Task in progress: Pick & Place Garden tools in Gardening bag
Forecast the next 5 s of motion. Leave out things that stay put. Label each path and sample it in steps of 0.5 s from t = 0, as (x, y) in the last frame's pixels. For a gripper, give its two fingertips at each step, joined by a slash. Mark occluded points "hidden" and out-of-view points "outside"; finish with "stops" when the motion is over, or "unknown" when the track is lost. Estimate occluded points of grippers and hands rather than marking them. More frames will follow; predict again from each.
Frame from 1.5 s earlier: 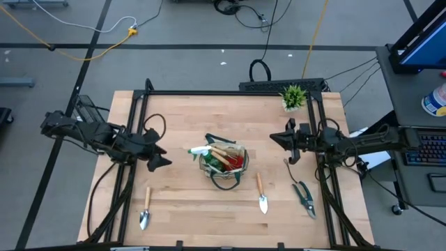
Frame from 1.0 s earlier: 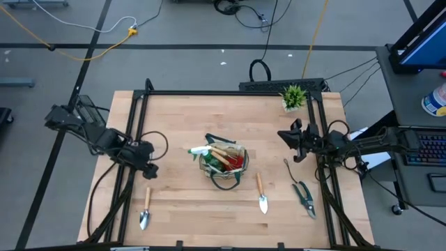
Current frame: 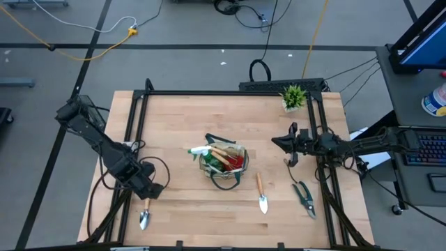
wide trowel with wooden handle: (146, 209) (146, 209) (146, 209) (146, 209) (146, 209) (146, 209) (153, 207) (173, 208) (186, 200) (179, 194) (166, 199)
robot's left gripper: (138, 189)/(152, 195) (137, 197)/(153, 200) (137, 198)/(153, 201) (137, 197)/(154, 198) (137, 195)/(152, 197) (144, 193)/(149, 194) (152, 192)/(155, 193) (183, 199)/(183, 201) (191, 186)/(189, 188) (172, 178)/(168, 182) (147, 195)/(144, 200)

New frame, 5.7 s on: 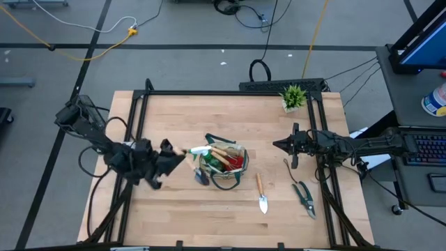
wide trowel with wooden handle: (192, 167) (202, 151) (223, 148) (239, 146) (238, 150) (238, 153) stops
robot's left gripper: (185, 154)/(184, 157) (200, 135)/(202, 137) (236, 128)/(239, 131) (243, 134)/(245, 136) (243, 140)/(246, 143) (244, 141)/(246, 144) (242, 143)/(244, 145) (244, 147)/(247, 151) (240, 143)/(248, 153) (233, 144)/(239, 156) (225, 145)/(230, 157)
robot's right gripper: (273, 143)/(273, 143) (273, 143)/(273, 143) (273, 143)/(273, 143) (273, 148)/(273, 148) (273, 149)/(273, 149) (273, 150)/(273, 150) (273, 150)/(273, 150) (273, 150)/(273, 150) (273, 150)/(273, 150) (275, 155)/(275, 155) (279, 171)/(279, 171)

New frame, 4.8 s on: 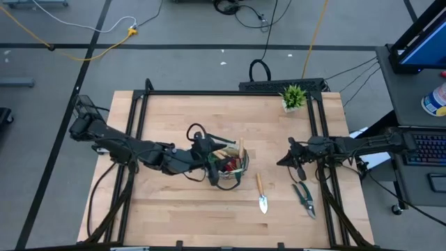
robot's left gripper: (227, 146)/(233, 157) (221, 144)/(226, 156) (213, 154)/(217, 168) (208, 167)/(209, 182) (204, 168)/(204, 184) (198, 157)/(198, 172) (175, 149)/(173, 161) (168, 147)/(165, 160) stops
robot's right gripper: (277, 165)/(277, 165) (278, 177)/(278, 177) (273, 189)/(273, 189) (267, 191)/(267, 191) (265, 189)/(267, 184) (263, 182)/(266, 178) (262, 179)/(265, 176) (261, 181)/(265, 179) (259, 182)/(263, 180) stops

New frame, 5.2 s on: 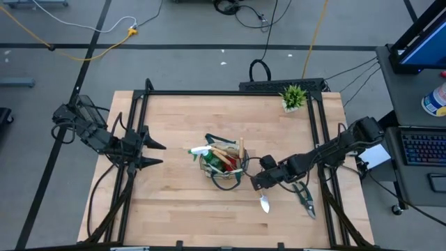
narrow trowel with wooden handle: (262, 193) (262, 193) (262, 193) (261, 192) (261, 192) (261, 193) (261, 194) (264, 191) (267, 187) (269, 182) (266, 176)
robot's right gripper: (257, 181)/(261, 179) (256, 180)/(260, 178) (255, 182)/(259, 180) (252, 186)/(256, 184) (259, 184)/(262, 182) (261, 183)/(264, 181) (261, 182)/(263, 182) (265, 179)/(267, 178) (265, 177)/(267, 177) (260, 171)/(262, 170) (257, 164)/(258, 163)

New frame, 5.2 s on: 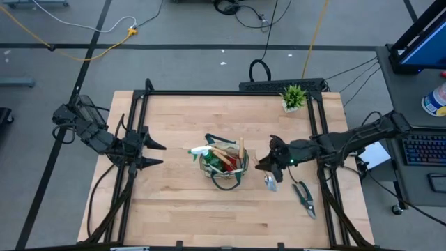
narrow trowel with wooden handle: (265, 174) (267, 178) (278, 185) (287, 189) (269, 172) (246, 149) (238, 143) (233, 142) (230, 145) (229, 151) (229, 155)
robot's left gripper: (167, 150)/(164, 162) (167, 150)/(164, 162) (167, 150)/(164, 162) (167, 150)/(164, 162) (167, 150)/(164, 162) (167, 150)/(164, 162) (165, 148)/(162, 160) (157, 145)/(152, 158) (164, 155)/(159, 167) stops
robot's right gripper: (255, 167)/(256, 165) (256, 176)/(255, 174) (281, 186)/(277, 183) (298, 192)/(294, 189) (265, 170)/(262, 166) (243, 140)/(243, 137) (236, 132)/(237, 130) (232, 128)/(233, 126) (222, 138)/(223, 135) (224, 144)/(225, 141) (224, 150)/(225, 147)

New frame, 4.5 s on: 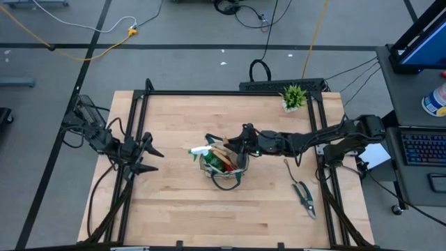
robot's right gripper: (224, 144)/(225, 141) (224, 150)/(225, 147) (223, 152)/(225, 149) (222, 154)/(224, 147) (234, 159)/(235, 152) (258, 169)/(258, 166) (274, 183)/(274, 183) (295, 194)/(295, 193) (308, 196)/(308, 196) (311, 194)/(314, 192) (310, 192)/(317, 189)

